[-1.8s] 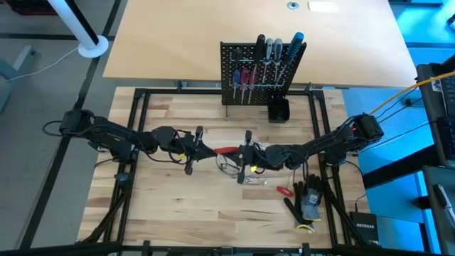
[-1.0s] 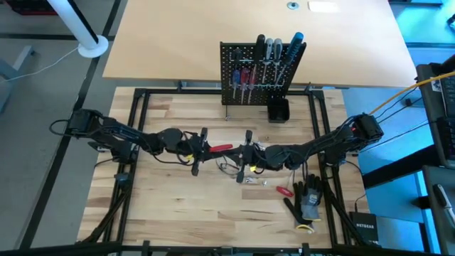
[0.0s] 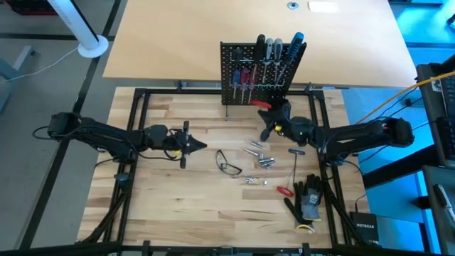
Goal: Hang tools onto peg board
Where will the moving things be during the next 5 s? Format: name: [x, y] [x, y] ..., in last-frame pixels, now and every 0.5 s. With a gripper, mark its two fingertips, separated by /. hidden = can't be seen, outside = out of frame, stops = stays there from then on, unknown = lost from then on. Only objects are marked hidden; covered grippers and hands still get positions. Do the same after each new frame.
red T-handle hex key: [259, 107] [262, 96] [262, 93] [262, 90] stops
robot's right gripper: [258, 111]/[258, 111] [260, 102]/[260, 102] [262, 97]/[262, 97] [260, 96]/[260, 96] [261, 94]/[261, 94] [263, 93]/[263, 93] [262, 94]/[265, 93] [260, 103]/[264, 100] [251, 144]/[253, 139] [265, 175]/[266, 170] [288, 183]/[288, 177]

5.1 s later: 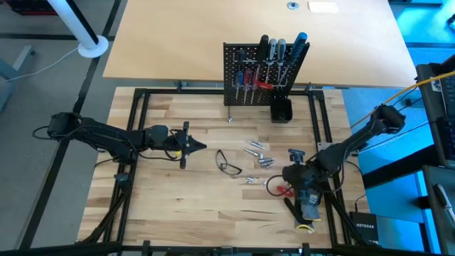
red T-handle hex key: [287, 187] [285, 186] [284, 186] [280, 182] [269, 170] [253, 149] [239, 130] [235, 114] [232, 118] stops
robot's left gripper: [207, 146]/[207, 147] [207, 146]/[207, 147] [207, 147]/[207, 147] [207, 147]/[207, 147] [207, 147]/[207, 147] [207, 145]/[207, 145] [211, 135]/[211, 143] [215, 117]/[218, 128] [223, 116]/[227, 126] [226, 116]/[229, 124] [227, 118]/[228, 121]
robot's right gripper: [289, 185]/[288, 179] [289, 188]/[287, 182] [288, 186]/[287, 184] [284, 181]/[284, 181] [275, 176]/[275, 176] [253, 151]/[253, 151] [237, 129]/[238, 129] [233, 115]/[233, 115] [230, 118]/[230, 118] stops

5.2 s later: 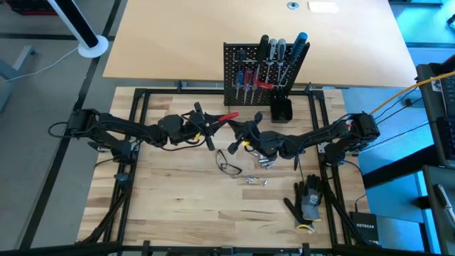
red T-handle hex key: [230, 119] [229, 119] [228, 119] [227, 119] [227, 119] [227, 119] [228, 118] [252, 112] [260, 105] [263, 98] [265, 92]
robot's left gripper: [227, 119]/[228, 121] [225, 120]/[226, 123] [223, 118]/[224, 120] [223, 117]/[224, 119] [223, 117]/[224, 119] [223, 117]/[224, 120] [222, 116]/[224, 124] [198, 113]/[202, 121] [192, 125]/[195, 132] stops
robot's right gripper: [228, 121]/[228, 120] [226, 125]/[230, 121] [225, 127]/[231, 121] [225, 126]/[229, 121] [223, 125]/[226, 122] [225, 123]/[225, 123] [227, 121]/[227, 121] [252, 116]/[252, 116] [260, 112]/[260, 112] [263, 106]/[263, 106] [263, 102]/[263, 102]

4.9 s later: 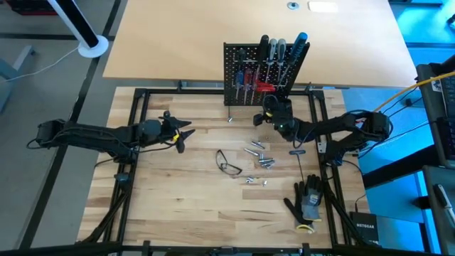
robot's left gripper: [191, 123]/[195, 130] [191, 123]/[195, 130] [191, 123]/[195, 130] [191, 123]/[195, 130] [191, 123]/[195, 130] [191, 124]/[194, 130] [191, 124]/[194, 130] [193, 129]/[196, 136] [201, 140]/[202, 147] [203, 143]/[204, 151] [203, 143]/[204, 151]
robot's right gripper: [263, 102]/[263, 102] [262, 102]/[262, 102] [263, 100]/[263, 100] [263, 100]/[263, 100] [261, 102]/[266, 100] [262, 103]/[267, 101] [255, 108]/[260, 105] [253, 134]/[255, 129] [250, 158]/[253, 152] [251, 153]/[254, 147] [252, 151]/[255, 146]

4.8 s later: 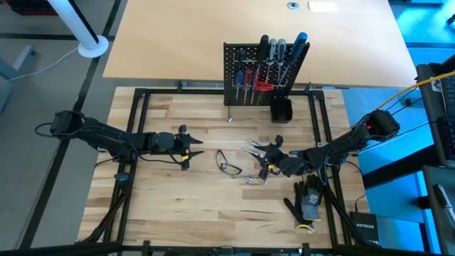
blue T-handle hex key: [299, 159] [299, 159] [299, 159] [299, 159] [298, 159] [297, 159] [297, 159] [290, 151] [284, 140] [284, 123] [287, 107]
robot's right gripper: [251, 153]/[254, 147] [257, 150]/[261, 145] [290, 159]/[295, 156] [296, 162]/[302, 160] [296, 160]/[302, 158] [298, 158]/[300, 157] [296, 155]/[296, 155] [291, 150]/[291, 150] [284, 140]/[284, 140] [284, 122]/[284, 122] [290, 109]/[290, 109]

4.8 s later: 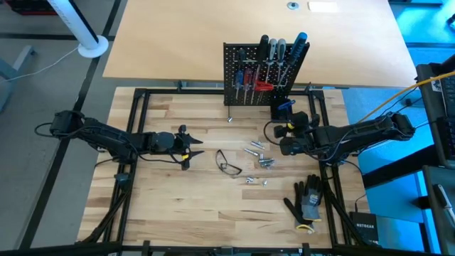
blue T-handle hex key: [288, 110] [286, 103] [284, 96] [285, 92] [286, 87] [286, 89] [283, 89] [281, 91] [280, 93] [256, 107] [228, 122]
robot's right gripper: [288, 112]/[288, 112] [287, 106]/[287, 106] [285, 99]/[285, 99] [292, 93]/[292, 93] [286, 91]/[286, 91] [287, 93]/[287, 93] [283, 92]/[283, 92] [283, 91]/[283, 91] [281, 98]/[281, 98] [283, 97]/[283, 97] [263, 116]/[263, 116]

